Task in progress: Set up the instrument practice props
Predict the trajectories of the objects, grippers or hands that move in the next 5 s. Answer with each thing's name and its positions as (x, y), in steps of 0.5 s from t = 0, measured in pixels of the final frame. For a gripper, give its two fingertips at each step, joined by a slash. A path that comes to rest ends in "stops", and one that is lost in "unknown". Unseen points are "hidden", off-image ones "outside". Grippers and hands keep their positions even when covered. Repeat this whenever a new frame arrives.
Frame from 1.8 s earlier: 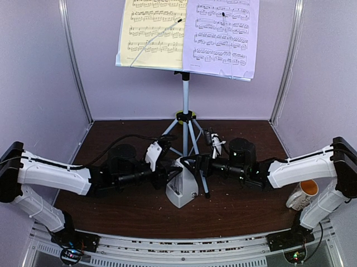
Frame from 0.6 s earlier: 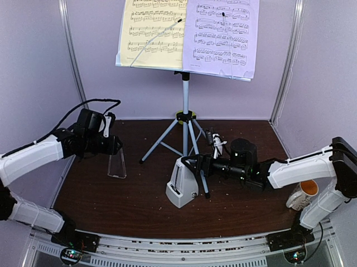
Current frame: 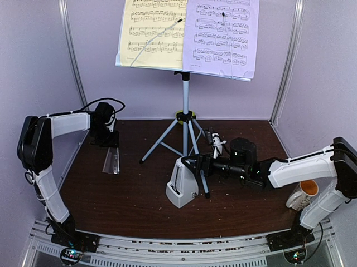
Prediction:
robot's left gripper: (111, 145)/(118, 146) (111, 143)/(117, 143) (106, 141)/(121, 140) (111, 145)/(126, 147) (135, 160)/(145, 165) (150, 164)/(159, 169) (161, 161)/(169, 165) (162, 170)/(168, 174) (163, 174)/(168, 177) (167, 177)/(172, 180) (169, 177)/(174, 180)
robot's right gripper: (183, 161)/(195, 158) (183, 161)/(195, 158) (182, 159)/(194, 156) (182, 161)/(195, 157) (182, 163)/(196, 159) (185, 165)/(201, 160) (194, 183)/(203, 181) (187, 182)/(195, 179) (187, 175)/(201, 168) (180, 176)/(197, 168) (184, 170)/(197, 165)

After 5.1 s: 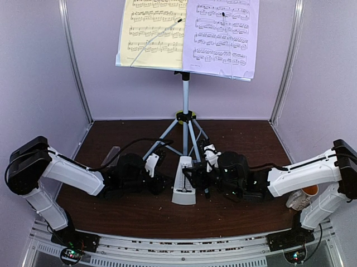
robot's left gripper: (169, 177)/(174, 180) (170, 178)/(174, 180) (170, 178)/(174, 180) (170, 176)/(175, 179) (167, 172)/(173, 175) (159, 165)/(165, 168) (130, 151)/(137, 152) (104, 129)/(113, 130) (112, 128)/(121, 130) (108, 139)/(127, 140) (108, 155)/(125, 154)
robot's right gripper: (184, 170)/(196, 165) (185, 169)/(194, 165) (188, 171)/(196, 168) (188, 169)/(199, 164) (197, 169)/(208, 165) (208, 176)/(219, 172) (213, 159)/(231, 154) (236, 128)/(256, 126) (247, 125)/(265, 126) (241, 144)/(257, 145) (238, 159)/(252, 160)

